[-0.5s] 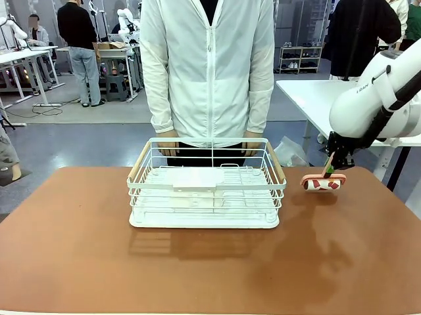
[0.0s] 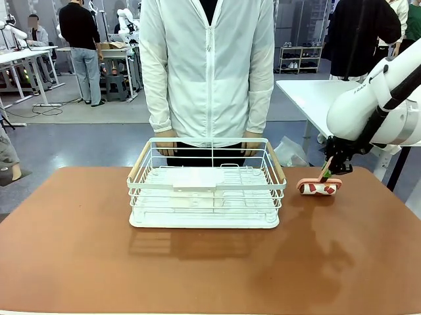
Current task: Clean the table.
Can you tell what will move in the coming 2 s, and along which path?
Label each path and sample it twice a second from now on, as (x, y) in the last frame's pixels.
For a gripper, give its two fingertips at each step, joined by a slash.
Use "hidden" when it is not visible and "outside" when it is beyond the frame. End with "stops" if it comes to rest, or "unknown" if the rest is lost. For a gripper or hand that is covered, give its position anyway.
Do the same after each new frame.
pink lint roller: (320, 185) (321, 188) (322, 198) stops
robot's right gripper: (328, 178)/(325, 168) (331, 184)/(325, 169) (345, 185)/(331, 167) (347, 180)/(332, 163) (348, 180)/(332, 163)

